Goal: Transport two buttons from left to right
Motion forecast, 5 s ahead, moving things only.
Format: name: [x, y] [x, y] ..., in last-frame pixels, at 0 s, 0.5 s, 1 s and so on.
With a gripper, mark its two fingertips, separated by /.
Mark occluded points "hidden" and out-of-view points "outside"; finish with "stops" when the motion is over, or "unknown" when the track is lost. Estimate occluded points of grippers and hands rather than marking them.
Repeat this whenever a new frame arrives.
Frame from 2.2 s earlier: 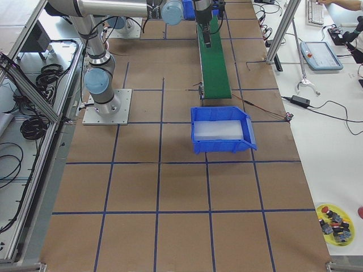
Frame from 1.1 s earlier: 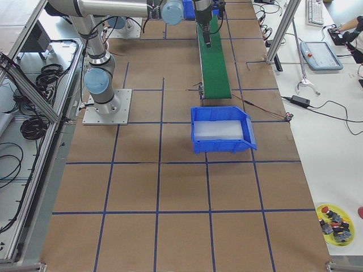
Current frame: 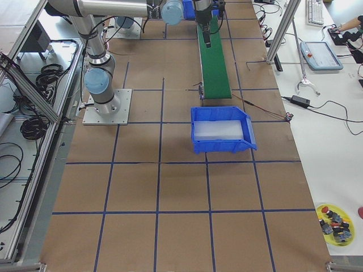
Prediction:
robot's left gripper: outside outside outside outside outside [189, 1]/[189, 6] [190, 3]/[190, 9] [190, 5]/[190, 9] [191, 3]/[191, 6] outside outside

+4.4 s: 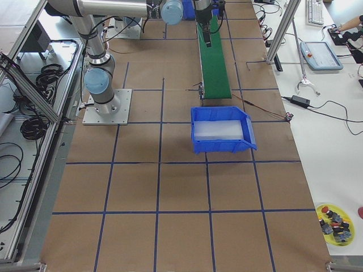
robot's left gripper: outside outside outside [205, 4]/[206, 7] [206, 15]/[207, 18] [206, 21]/[206, 24] [207, 15]/[208, 21] [207, 1]/[208, 8] outside outside outside

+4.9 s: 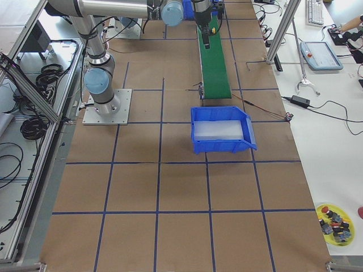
yellow-capped push button: [209, 31] [210, 33] [210, 35] [211, 37] [211, 39] [211, 41] [211, 43] [212, 45] [212, 48] [212, 50] [213, 53]
robot's left gripper: outside outside outside outside/[201, 5] [202, 3]/[202, 9] [204, 5]/[204, 9] [205, 2]/[205, 4] outside outside outside [210, 4]/[211, 6]
robot's right gripper: [207, 37]/[208, 48] [207, 37]/[208, 48] [207, 37]/[208, 48] [207, 37]/[208, 48] [207, 37]/[208, 48] [209, 39]/[209, 50] [210, 45]/[210, 56] [210, 49]/[210, 60] [219, 53]/[220, 64] stops

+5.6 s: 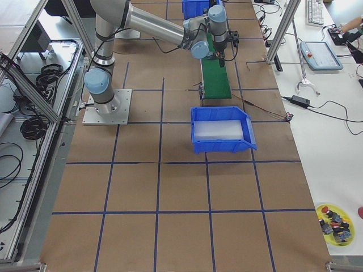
yellow-capped push button: [213, 56] [213, 58] [214, 60] [214, 63] [214, 65] [214, 67] [215, 68] [217, 71] [221, 75] [225, 78] [222, 91]
robot's left gripper: [208, 13]/[209, 15] [207, 18]/[208, 21] [207, 20]/[207, 22] [209, 12]/[211, 18] outside/[211, 6] outside outside stops
robot's right gripper: [221, 55]/[222, 67] [220, 56]/[221, 67] [216, 59]/[218, 71] [216, 59]/[217, 71] [215, 62]/[216, 73] [214, 62]/[215, 74] [212, 65]/[212, 76] [211, 68]/[211, 76] [215, 65]/[215, 70] [221, 68]/[222, 74] [220, 92]/[221, 98]

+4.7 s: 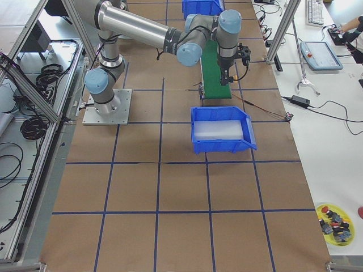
yellow-capped push button: [226, 80] [218, 100] [212, 116] [212, 125] [211, 128] [209, 131] stops
red-capped push button: hidden hidden [209, 37] [210, 39] [210, 41] [210, 43] [211, 45] [211, 47] [211, 49] [212, 51] [212, 53]
robot's right gripper: [223, 77]/[224, 83] [214, 103]/[216, 110] [206, 114]/[207, 121] [207, 125]/[209, 131] [206, 129]/[207, 136] [204, 129]/[206, 136] [207, 122]/[210, 136] [217, 108]/[222, 122] [221, 84]/[226, 98] [224, 65]/[227, 78] [223, 58]/[225, 70]

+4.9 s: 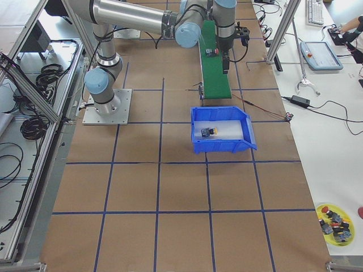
red-capped push button: [212, 52] [212, 54] [213, 57] [213, 59] [213, 61] [214, 63] [214, 66] [215, 68] [217, 69] [224, 66] [233, 70]
robot's right gripper: [224, 60]/[225, 73] [220, 50]/[222, 61] [217, 42]/[219, 53] [217, 43]/[218, 54] [217, 51]/[218, 62] [222, 55]/[223, 67] [220, 58]/[221, 70] [214, 61]/[215, 73] [214, 68]/[214, 74] [223, 67]/[223, 71] [236, 63]/[237, 69]

